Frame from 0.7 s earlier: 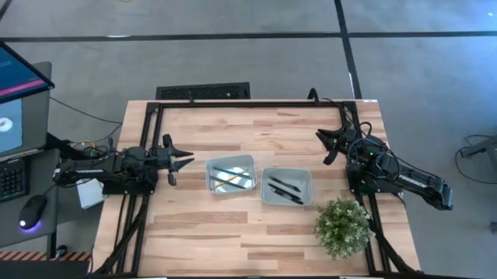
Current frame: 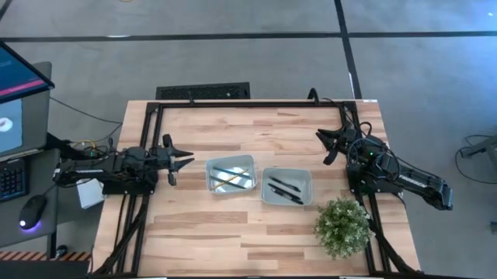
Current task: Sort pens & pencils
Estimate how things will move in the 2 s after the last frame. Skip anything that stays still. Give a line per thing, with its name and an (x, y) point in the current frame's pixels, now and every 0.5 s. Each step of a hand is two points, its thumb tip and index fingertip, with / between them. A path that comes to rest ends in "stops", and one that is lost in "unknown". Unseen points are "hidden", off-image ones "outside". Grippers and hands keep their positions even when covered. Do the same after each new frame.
human hand: outside (0, 251)/(6, 242) (5, 239)/(13, 229) (10, 227)/(20, 216) (14, 218)/(26, 206)

